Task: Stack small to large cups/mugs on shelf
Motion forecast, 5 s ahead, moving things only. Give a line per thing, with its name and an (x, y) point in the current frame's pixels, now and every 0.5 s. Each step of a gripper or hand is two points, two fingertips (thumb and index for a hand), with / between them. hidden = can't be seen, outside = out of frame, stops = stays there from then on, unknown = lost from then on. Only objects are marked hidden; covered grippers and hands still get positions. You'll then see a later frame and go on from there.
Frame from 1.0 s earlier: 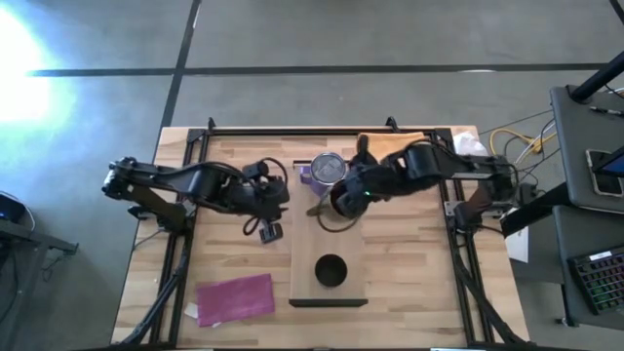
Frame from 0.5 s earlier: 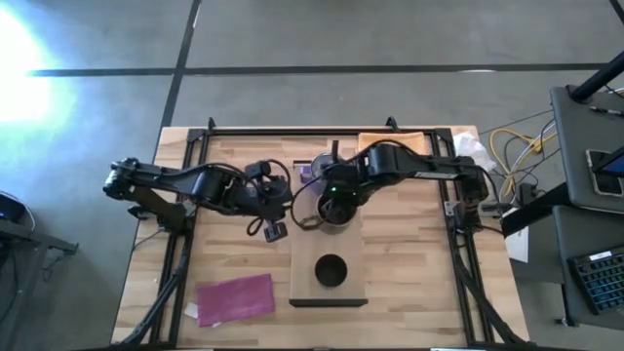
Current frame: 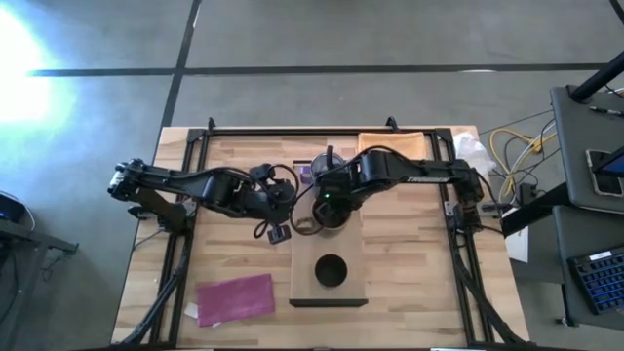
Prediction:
robot's left gripper: (292, 199)/(294, 207) (291, 199)/(293, 206) (287, 199)/(289, 206) (286, 199)/(288, 206) (286, 199)/(288, 206) (286, 199)/(288, 206) (286, 199)/(288, 206) (285, 200)/(285, 208) (237, 186)/(234, 195) (218, 193)/(215, 200) (217, 191)/(215, 198)
robot's right gripper: (340, 207)/(341, 206) (339, 206)/(342, 204) (340, 210)/(344, 208) (338, 212)/(343, 209) (338, 216)/(342, 213) (337, 217)/(343, 212) (338, 208)/(347, 202) (366, 178)/(369, 172) (391, 192)/(390, 181) (409, 207)/(404, 197) (426, 194)/(423, 185)

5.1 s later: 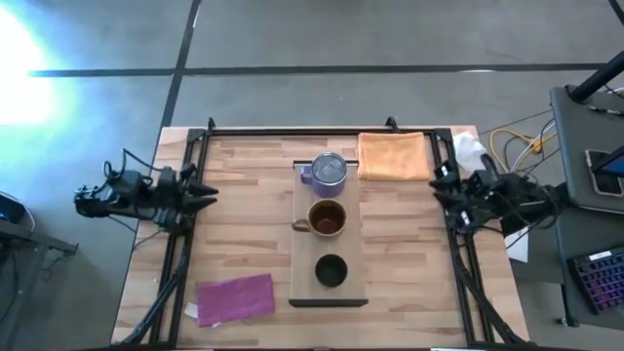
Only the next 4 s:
hand on the left: outside outside outside outside outside outside (47, 81)/(41, 86) (25, 128)/(21, 133) outside
hand on the right: outside outside outside outside outside outside (132, 81)/(137, 86) (81, 197)/(86, 204) (51, 325)/(57, 331)
robot's left gripper: (221, 193)/(220, 199) (234, 195)/(234, 201) (244, 195)/(246, 199) (247, 198)/(249, 203) stops
robot's right gripper: (431, 194)/(427, 186) (413, 198)/(410, 191) (405, 195)/(403, 189) stops

